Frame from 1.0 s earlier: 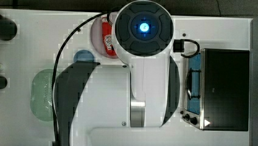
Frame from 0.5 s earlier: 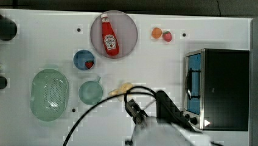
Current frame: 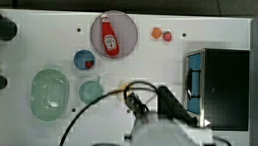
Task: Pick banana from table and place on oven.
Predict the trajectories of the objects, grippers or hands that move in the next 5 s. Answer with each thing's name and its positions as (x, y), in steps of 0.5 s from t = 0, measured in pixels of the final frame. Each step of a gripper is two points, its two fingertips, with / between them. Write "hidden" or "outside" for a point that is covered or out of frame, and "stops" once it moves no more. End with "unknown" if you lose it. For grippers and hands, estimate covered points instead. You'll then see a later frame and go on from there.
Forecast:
peeled toy banana: (122, 92) (122, 92) (122, 92) (122, 92) hidden hidden hidden (150, 78) (180, 82) (215, 85) (232, 87)
gripper: (156, 129)/(136, 103) (143, 103)/(128, 85) (137, 95)/(125, 81) (132, 94)/(121, 82) (127, 101)/(119, 92) (126, 89)/(121, 84) (128, 87)/(123, 81) (140, 88)/(133, 79) (182, 87)/(176, 78) (222, 96)/(217, 89) (236, 100)/(229, 95)

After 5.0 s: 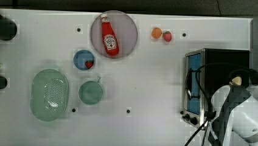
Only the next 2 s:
peeled toy banana: (233, 87) (229, 83) (230, 82) (230, 82) hidden
gripper: (237, 100)/(229, 95) (245, 101)/(227, 92) (252, 101)/(230, 88) (244, 91)/(219, 77) (182, 86)/(156, 64)

